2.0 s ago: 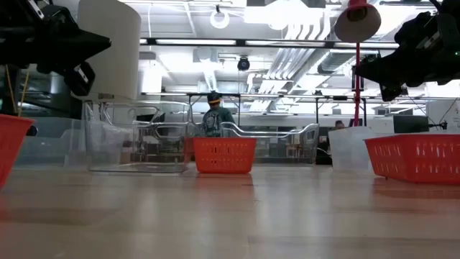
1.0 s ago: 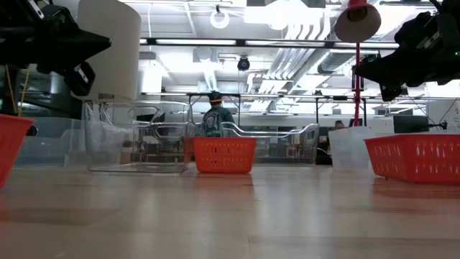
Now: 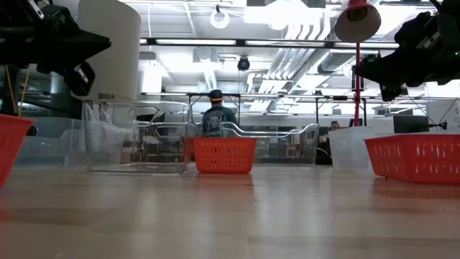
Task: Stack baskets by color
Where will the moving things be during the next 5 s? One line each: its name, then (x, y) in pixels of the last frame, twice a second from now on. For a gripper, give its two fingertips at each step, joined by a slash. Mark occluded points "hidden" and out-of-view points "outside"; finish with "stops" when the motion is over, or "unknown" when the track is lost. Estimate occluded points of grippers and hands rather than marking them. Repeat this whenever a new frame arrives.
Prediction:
robot's right gripper: (355, 73)/(355, 73) (355, 73)/(355, 73) (355, 73)/(355, 73) (355, 73)/(355, 73) (355, 73)/(355, 73) (355, 73)/(355, 73) (355, 73)/(355, 73) (355, 73)/(355, 73) (353, 52)/(353, 52) outside (322, 19)/(332, 37)

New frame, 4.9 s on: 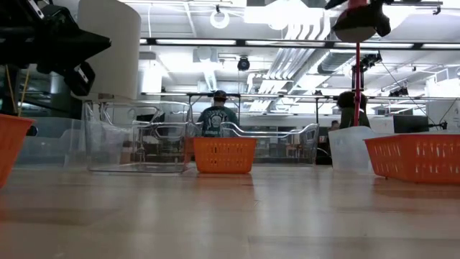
orange slotted basket: (423, 158) (423, 158) (423, 158) (423, 158) (423, 158) (425, 141) (355, 93) (285, 45) (253, 50) (245, 90) (238, 109)
robot's right gripper: (324, 13)/(332, 31) (327, 51)/(344, 65) (359, 88)/(383, 98) (366, 134)/(401, 135) (366, 157)/(385, 156) (382, 127)/(382, 127) (312, 3)/(313, 3) outside (256, 34)/(256, 34) (244, 92)/(244, 92) (228, 102)/(228, 102)

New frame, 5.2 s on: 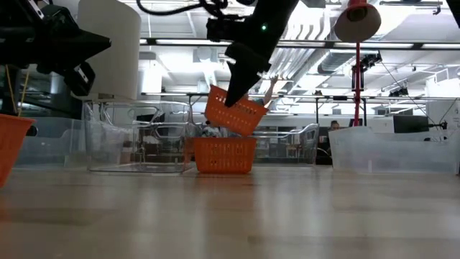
orange slotted basket: (235, 111) (222, 107) (228, 124) (249, 135) (256, 146) (256, 151) stops
orange slotted basket: (224, 155) (224, 155) (226, 155) (247, 155) (255, 155) stops
robot's left gripper: (111, 29)/(111, 29) (111, 29)/(111, 29) (111, 29)/(111, 29) (111, 29)/(111, 29) (111, 29)/(111, 29) (111, 29)/(111, 29) (111, 29)/(111, 29) (112, 21)/(112, 20) outside outside outside
robot's right gripper: (228, 106)/(228, 106) (213, 99)/(213, 99) (220, 120)/(220, 120) (244, 131)/(244, 131) (251, 133)/(250, 131) (286, 89)/(283, 91) (300, 34)/(305, 59) outside stops

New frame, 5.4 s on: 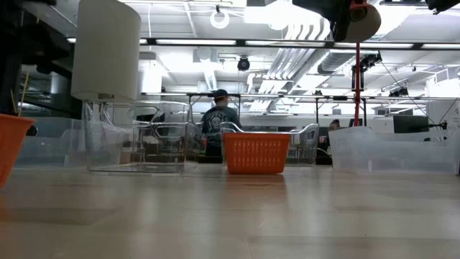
orange slotted basket: (4, 150) (7, 138) (72, 100) (228, 20) (254, 101) (252, 117) (253, 134) (254, 147) stops
robot's left gripper: outside outside (70, 20)/(69, 20) (219, 13)/(219, 13) (250, 78)/(250, 78) (250, 94)/(250, 94) (255, 88)/(255, 87) (258, 21)/(260, 9) outside outside (65, 16)/outside
robot's right gripper: outside/(292, 0) outside/(292, 2) outside outside outside outside outside outside outside outside/(289, 3) outside/(289, 7)

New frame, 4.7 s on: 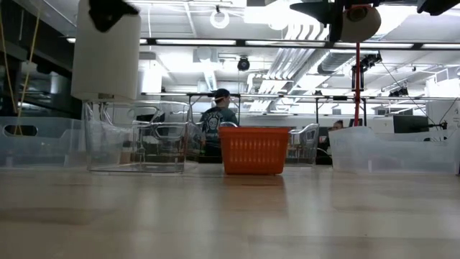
frosted white plastic bin: (56, 143) (56, 143) (56, 143) (56, 143) (56, 143) (56, 143) (56, 143) (59, 135) (71, 96) (72, 56) (69, 47)
clear acrylic bin: (140, 137) (140, 137) (140, 137) (140, 137) (140, 137) (140, 137) (140, 137) (142, 137) (152, 137) (158, 137) (158, 137)
robot's left gripper: (139, 3)/outside (5, 6)/outside outside outside (29, 66)/outside (63, 98)/(43, 96) (61, 116)/(41, 114) (58, 123)/(54, 123) (69, 61)/(68, 61) (68, 6)/(68, 6) outside
robot's right gripper: outside/(289, 6) outside/(289, 9) outside/(289, 11) outside/(289, 12) outside/(289, 14) outside/(289, 16) stops

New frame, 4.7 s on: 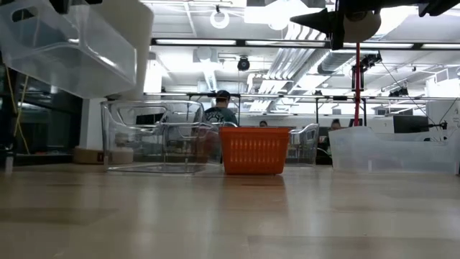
frosted white plastic bin: (68, 46) (70, 47) (41, 44) hidden hidden hidden hidden (17, 73) (32, 77) (29, 110) (29, 111)
frosted white plastic bin: hidden hidden hidden hidden hidden hidden hidden (11, 142) (27, 143) stops
robot's right gripper: outside/(289, 18) outside/(289, 18) outside/(289, 19) (288, 8)/(290, 31) stops

